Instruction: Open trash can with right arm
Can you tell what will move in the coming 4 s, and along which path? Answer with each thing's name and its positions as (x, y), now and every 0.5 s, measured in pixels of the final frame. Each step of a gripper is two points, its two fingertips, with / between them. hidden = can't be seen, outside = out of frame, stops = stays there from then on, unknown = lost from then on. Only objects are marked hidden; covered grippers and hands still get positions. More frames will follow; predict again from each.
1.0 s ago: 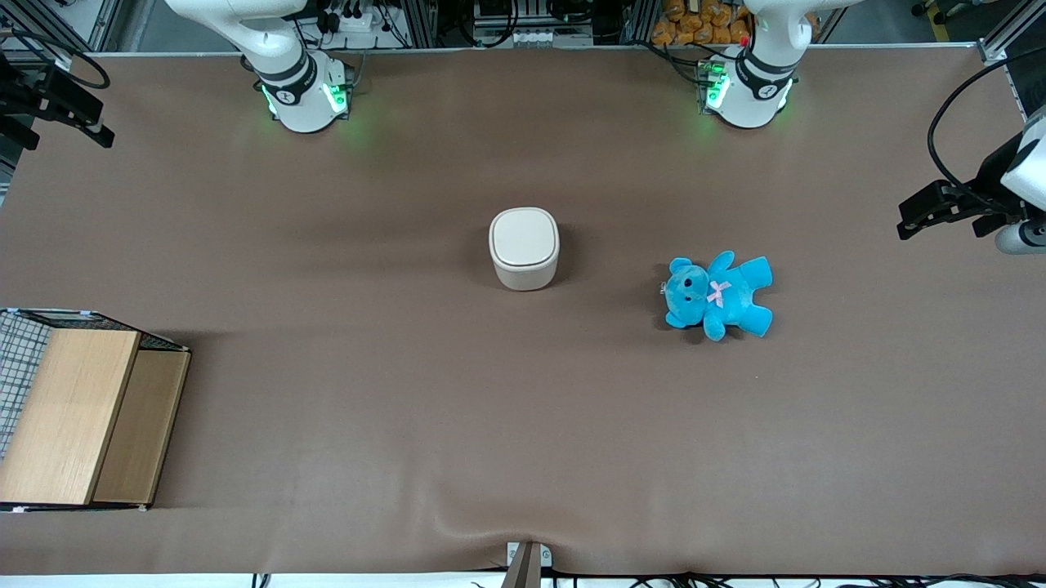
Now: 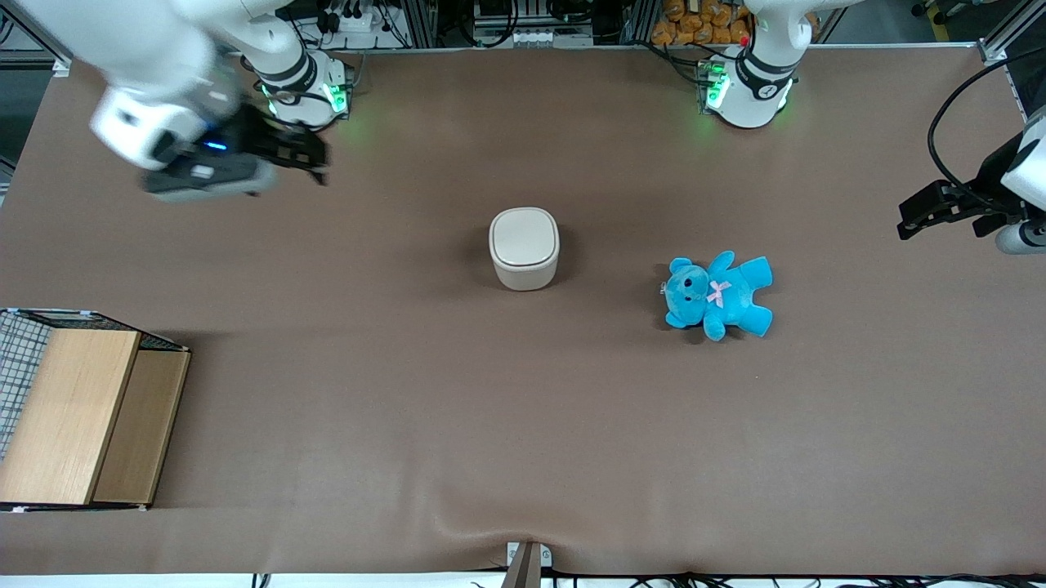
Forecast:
left gripper: (322, 181)/(325, 170) (422, 215)/(427, 208) (500, 239)/(507, 236) (519, 241)/(525, 239) (512, 243)/(519, 240) (475, 233)/(481, 226) (438, 223)/(444, 213) (277, 205)/(281, 193) (155, 191)/(159, 179)

